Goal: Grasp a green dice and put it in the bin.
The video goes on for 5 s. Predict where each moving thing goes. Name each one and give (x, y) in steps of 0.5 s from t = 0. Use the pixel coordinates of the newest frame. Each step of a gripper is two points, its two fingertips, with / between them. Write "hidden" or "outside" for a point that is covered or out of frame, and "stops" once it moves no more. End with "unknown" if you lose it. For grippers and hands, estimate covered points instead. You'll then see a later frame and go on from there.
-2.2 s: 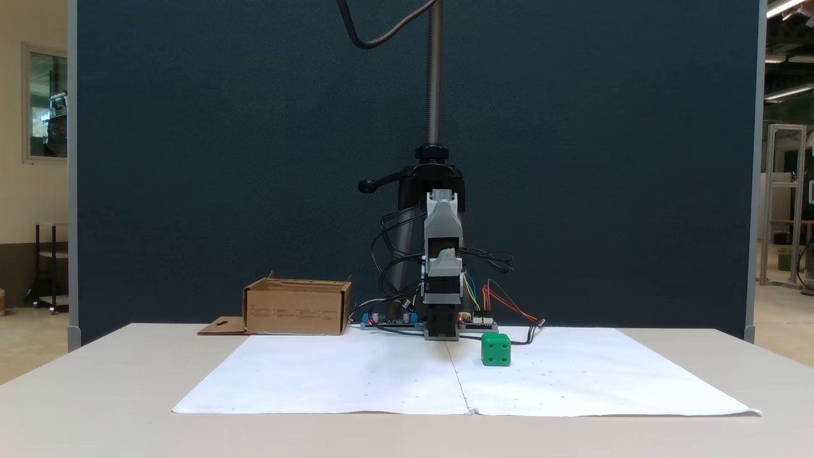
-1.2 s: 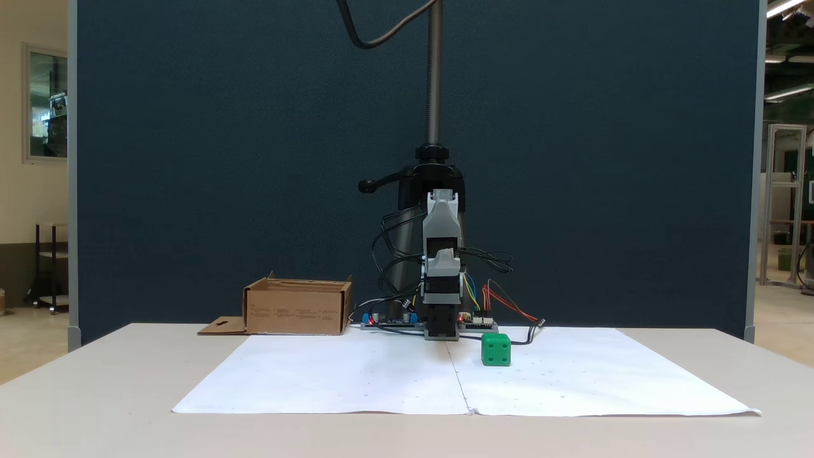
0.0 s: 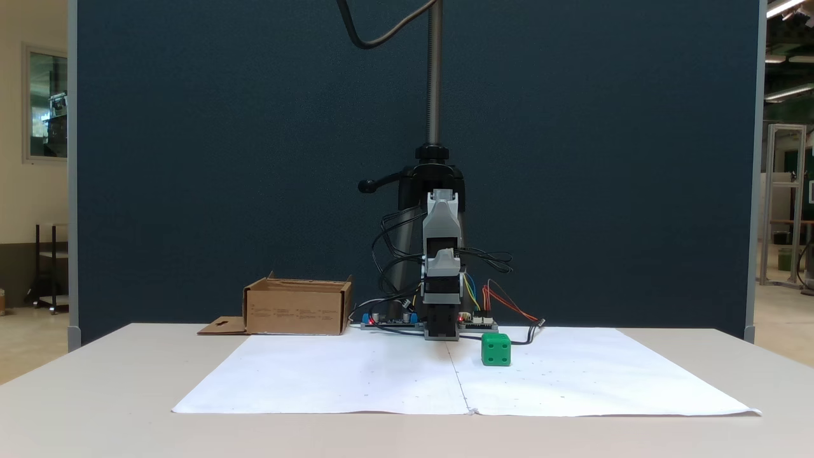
grey robot gripper: (446, 251)/(446, 258) (439, 219)/(439, 226) (444, 215)/(444, 223) (449, 211)/(449, 220) (452, 251)/(450, 255) (457, 248)/(456, 255) (474, 266)/(474, 275) (483, 275)/(481, 281) (481, 282)/(480, 287) (483, 298)/(480, 300) (484, 316)/(480, 317)

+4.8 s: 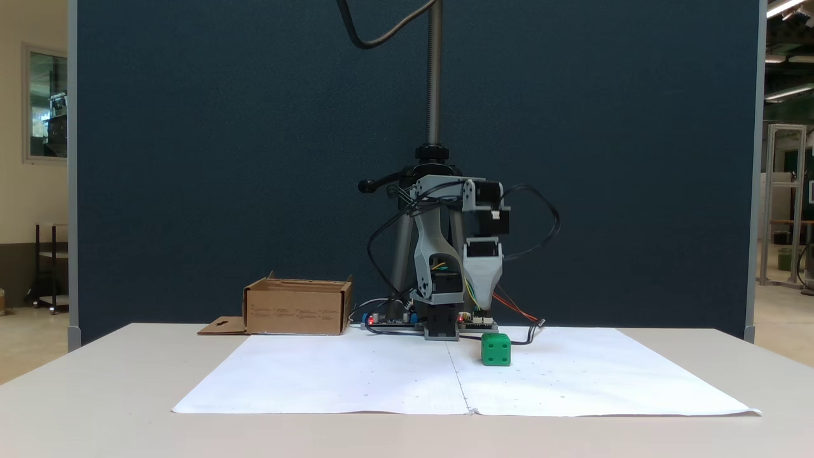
green dice: (496, 350) (496, 350) (496, 350) (496, 350) (496, 350) (495, 350) (491, 345) (469, 267) (364, 265) (298, 262) (307, 261)
grey robot gripper: (485, 308)/(481, 309) (484, 322)/(481, 322) (487, 328)/(482, 328) (490, 337)/(483, 338) (491, 358)/(485, 353) (491, 366)/(487, 356) (487, 361)/(483, 352) (459, 281)/(462, 280) (341, 277)/(371, 276) (282, 271)/(313, 274) (287, 271)/(319, 274)

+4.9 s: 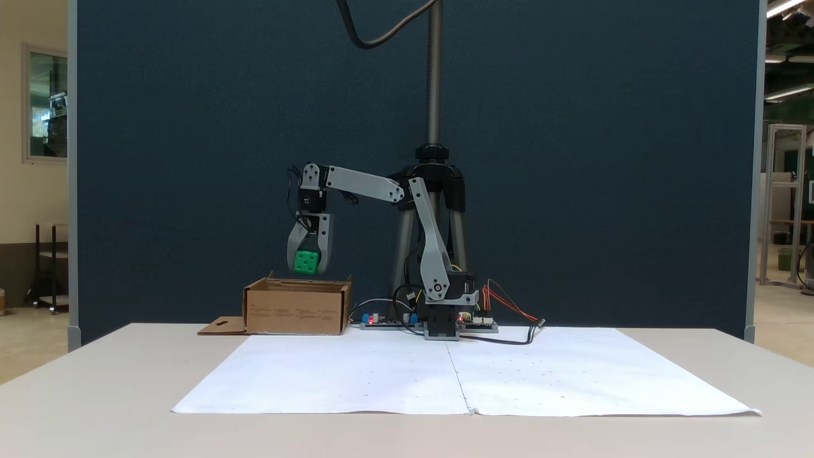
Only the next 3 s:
grey robot gripper: (291, 270)/(320, 272) (270, 277)/(314, 281) (271, 210)/(307, 245) (380, 226)/(398, 263) (426, 295)/(429, 306) (450, 335)/(448, 334) (452, 325)/(450, 329)

